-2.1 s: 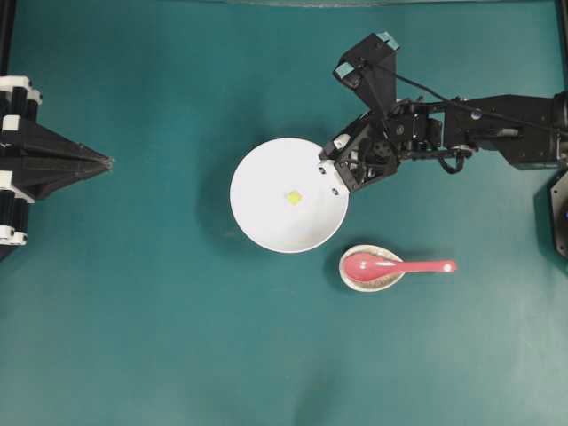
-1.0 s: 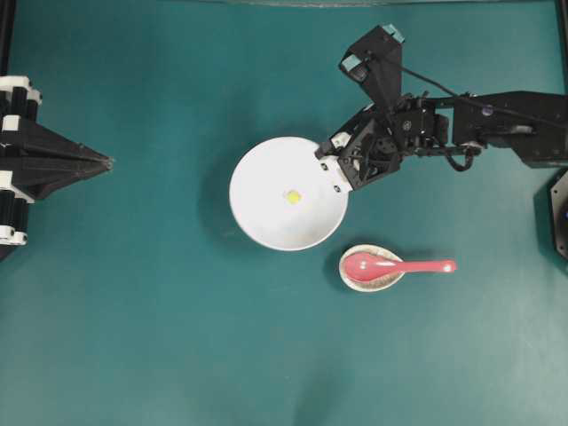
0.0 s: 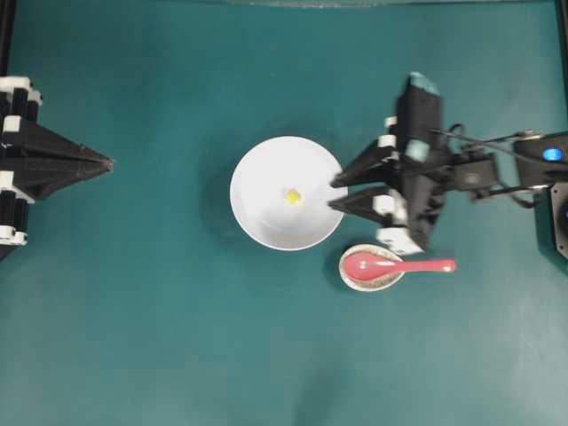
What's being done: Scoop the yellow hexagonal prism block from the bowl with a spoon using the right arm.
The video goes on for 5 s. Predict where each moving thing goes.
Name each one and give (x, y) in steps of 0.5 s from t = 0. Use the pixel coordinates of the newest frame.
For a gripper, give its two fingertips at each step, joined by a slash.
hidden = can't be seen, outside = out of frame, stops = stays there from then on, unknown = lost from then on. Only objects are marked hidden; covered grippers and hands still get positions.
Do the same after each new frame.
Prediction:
red spoon: (395, 266) (395, 266) (395, 266) (395, 266) (395, 266) (395, 266) (395, 266) (394, 266) (394, 265) (397, 256) (382, 225)
right gripper: (331, 184)/(328, 204) (374, 217)/(375, 240) (393, 242)/(398, 262) (403, 238)/(407, 258) (402, 256)/(405, 277) (405, 257)/(408, 279) (403, 257)/(406, 278) (402, 259)/(405, 278) (404, 257)/(407, 273) (413, 247)/(414, 265) (403, 219)/(402, 235)

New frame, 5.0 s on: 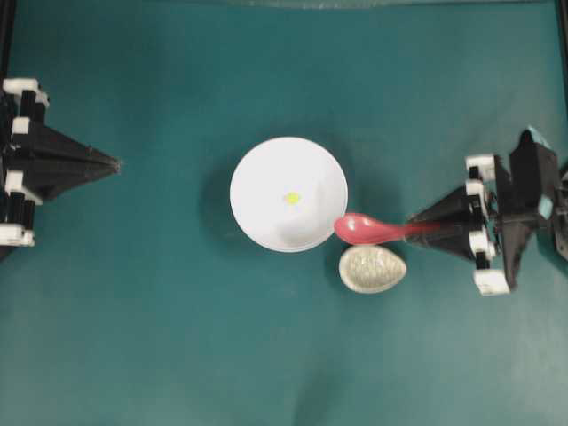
red spoon: (385, 229) (354, 190) (333, 179) (331, 190) (325, 194) (312, 190) (299, 185) (290, 183) (289, 182) (292, 181) (296, 173)
yellow hexagonal block: (293, 197) (293, 197) (293, 197) (293, 197) (288, 196) (275, 192) (262, 188) (254, 186) (257, 182) (260, 180) (264, 171)
left gripper: (120, 162)/(120, 169) (122, 146)/(122, 152) stops
right gripper: (406, 223)/(405, 239) (380, 180)/(377, 197) (352, 167)/(350, 180) (346, 179)/(345, 190) (337, 185)/(337, 195) (323, 181)/(323, 191) (309, 178)/(309, 188) (300, 176)/(300, 185) (300, 174)/(299, 185) (304, 172)/(302, 185) (314, 167)/(312, 180)

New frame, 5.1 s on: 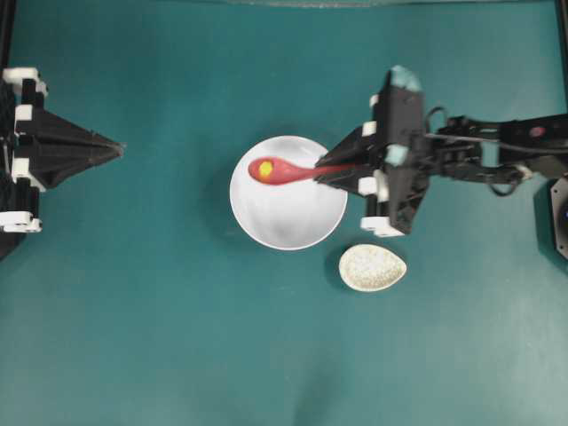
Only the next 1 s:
red spoon: (296, 171) (314, 162) (314, 161)
yellow hexagonal block: (265, 169) (286, 158) (286, 157)
right gripper: (316, 166)/(314, 178) (334, 155)/(334, 171) (334, 155)/(333, 171)

